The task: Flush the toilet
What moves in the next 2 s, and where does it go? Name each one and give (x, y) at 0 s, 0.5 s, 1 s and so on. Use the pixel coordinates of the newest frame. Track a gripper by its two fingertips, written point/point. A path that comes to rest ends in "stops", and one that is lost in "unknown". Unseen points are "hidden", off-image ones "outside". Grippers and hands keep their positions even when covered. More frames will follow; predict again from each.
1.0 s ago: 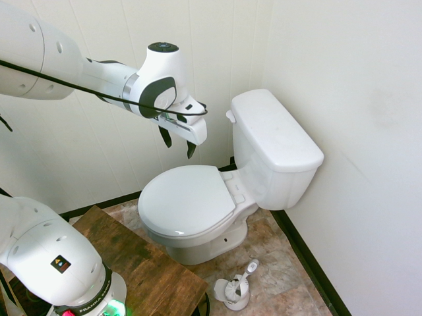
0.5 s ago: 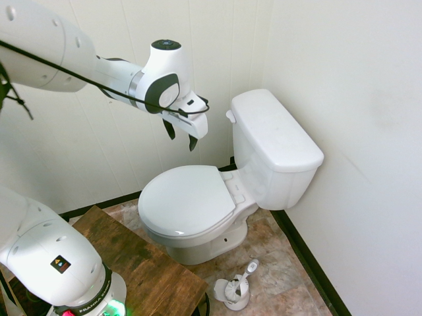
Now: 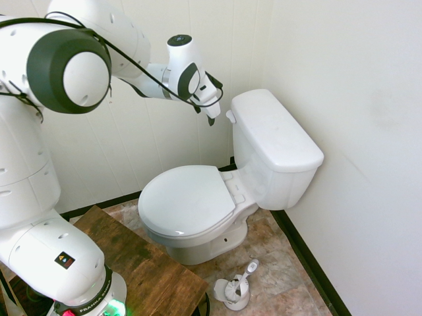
robot gripper: (198, 113)/(211, 126) (219, 112)/(224, 118) (226, 108)/(229, 111) (229, 110)/(231, 112) (230, 115)/(232, 117)

